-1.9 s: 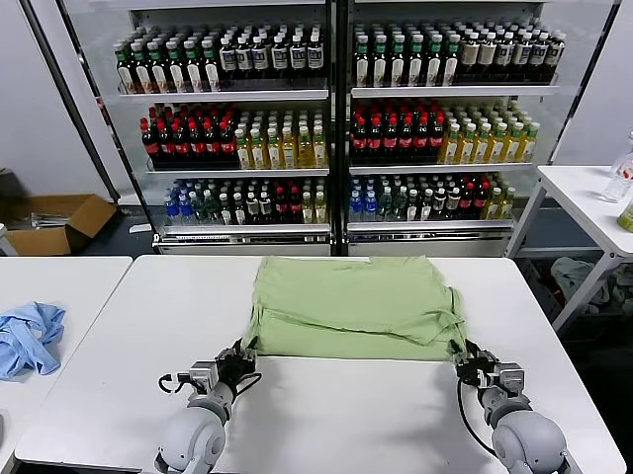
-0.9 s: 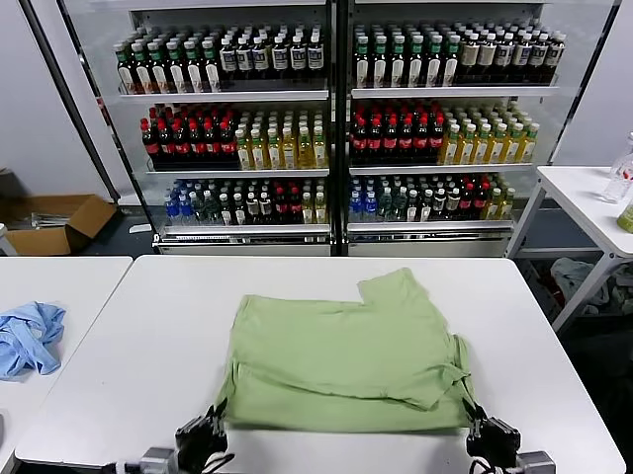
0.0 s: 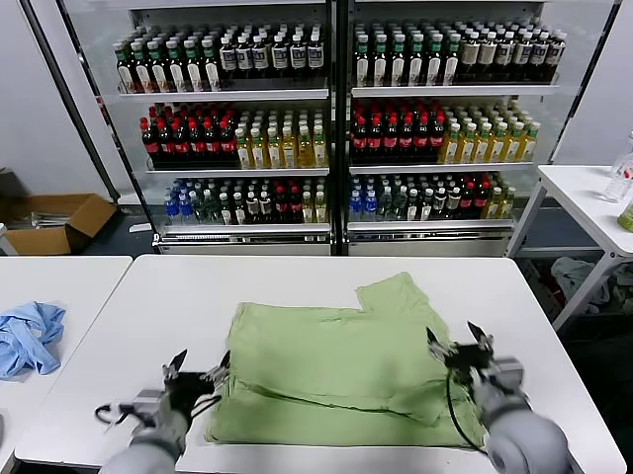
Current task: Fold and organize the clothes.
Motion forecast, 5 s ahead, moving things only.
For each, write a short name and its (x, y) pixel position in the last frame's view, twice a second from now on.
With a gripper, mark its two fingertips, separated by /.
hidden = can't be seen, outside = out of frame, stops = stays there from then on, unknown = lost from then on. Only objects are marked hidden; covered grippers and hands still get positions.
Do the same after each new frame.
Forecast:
light green polo shirt: (346, 370) (346, 370) (346, 370) (346, 368) (348, 366) (350, 366) (349, 377) (348, 387) (347, 389) (334, 389) (270, 382)
robot's left gripper: (185, 354)/(226, 354) (215, 311)/(251, 312) (231, 306)/(259, 307) (242, 312)/(250, 312) (245, 306)/(247, 306) (238, 305)/(240, 304) (238, 326)/(240, 326) (237, 349)/(248, 350) (218, 365)/(253, 367) (220, 376)/(238, 375) (165, 363)/(168, 363)
robot's right gripper: (465, 315)/(426, 318) (437, 278)/(404, 281) (421, 283)/(394, 285) (409, 288)/(399, 289) (410, 276)/(408, 276) (429, 272)/(427, 272) (450, 312)/(448, 312) (455, 343)/(442, 343) (467, 358)/(432, 359) (469, 364)/(430, 365) (472, 355)/(432, 356)

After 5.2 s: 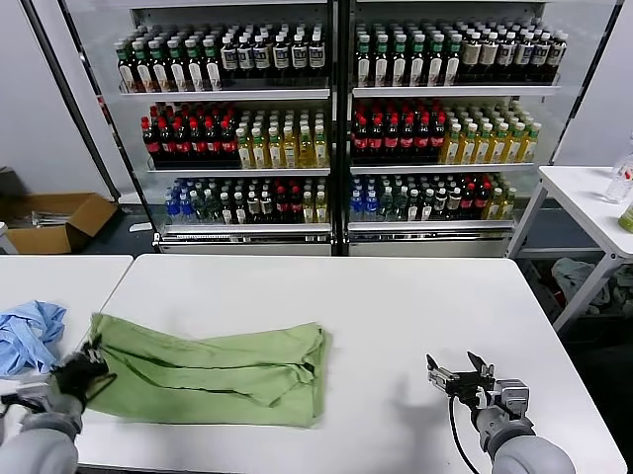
light green polo shirt: (208, 375) (244, 374) (254, 374) (254, 377) (254, 377) (255, 377) (252, 375) (208, 360) (168, 338) (246, 334) (292, 350)
robot's left gripper: (100, 341)/(103, 341) (188, 320)/(191, 319) (267, 336)/(274, 333) (246, 342)/(273, 334) (184, 363)/(218, 353) (196, 363)/(219, 355) (210, 359)/(213, 357) (160, 338)/(161, 337) (129, 296)/(131, 295) (275, 306)/(277, 305) (332, 310)/(345, 305)
robot's right gripper: (472, 355)/(432, 356) (480, 358)/(439, 359) (479, 360)/(438, 360) (474, 360)/(434, 360) (471, 359)/(431, 361) (471, 359)/(432, 361) (475, 359)/(435, 360) (477, 356)/(436, 356) (479, 354)/(438, 354) (496, 351)/(453, 351) (492, 346)/(449, 345)

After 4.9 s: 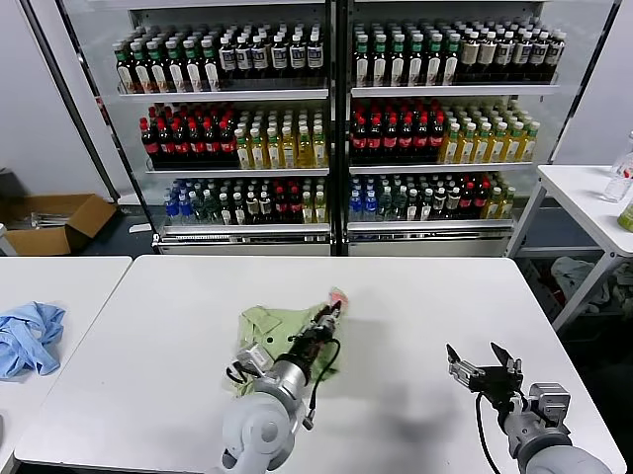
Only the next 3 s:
light green polo shirt: (288, 348) (305, 355) (305, 355) (316, 349) (345, 337) (362, 334) (362, 334)
robot's left gripper: (324, 309)/(332, 304) (308, 318)/(335, 310) (242, 338)/(273, 327) (231, 347)/(263, 335) (231, 351)/(263, 339) (227, 347)/(263, 340) (222, 341)/(263, 339)
robot's right gripper: (496, 348)/(453, 347) (447, 340)/(409, 340) (382, 342)/(351, 340) (359, 339)/(348, 338) (398, 318)/(395, 318) (442, 307)/(420, 311) (495, 338)/(452, 343)

